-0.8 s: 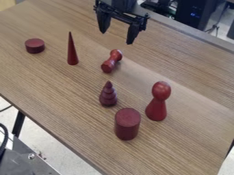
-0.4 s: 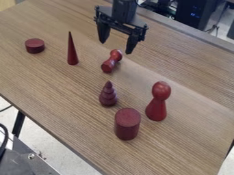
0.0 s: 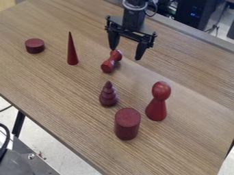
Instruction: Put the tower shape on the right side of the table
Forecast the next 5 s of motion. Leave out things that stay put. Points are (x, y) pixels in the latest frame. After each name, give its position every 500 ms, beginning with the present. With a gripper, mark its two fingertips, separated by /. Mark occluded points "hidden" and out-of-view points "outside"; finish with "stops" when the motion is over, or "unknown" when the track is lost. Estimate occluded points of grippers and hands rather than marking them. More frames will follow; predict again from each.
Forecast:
red wooden tower piece: (112, 61) (112, 61) (112, 61) (112, 61) (110, 61) (109, 61) (108, 60) (109, 50) (130, 43) (160, 47) (169, 63)
black robot gripper: (113, 50)/(137, 60) (112, 51)/(136, 60) (107, 50)/(132, 58) (100, 49)/(125, 57) (96, 56)/(120, 63) (98, 59)/(117, 64) (100, 62)/(114, 65) (103, 53)/(115, 56) (123, 44)/(135, 48) (153, 48)/(164, 53) (163, 64)/(173, 70)

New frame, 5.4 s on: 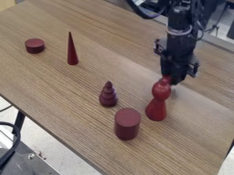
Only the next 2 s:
red wooden tower piece: (171, 76) (166, 83) (164, 84) (168, 87) (170, 87)
black robot gripper: (166, 79)/(175, 84) (160, 83)/(171, 90) (152, 80)/(170, 89) (140, 66)/(164, 78) (125, 43)/(151, 54)

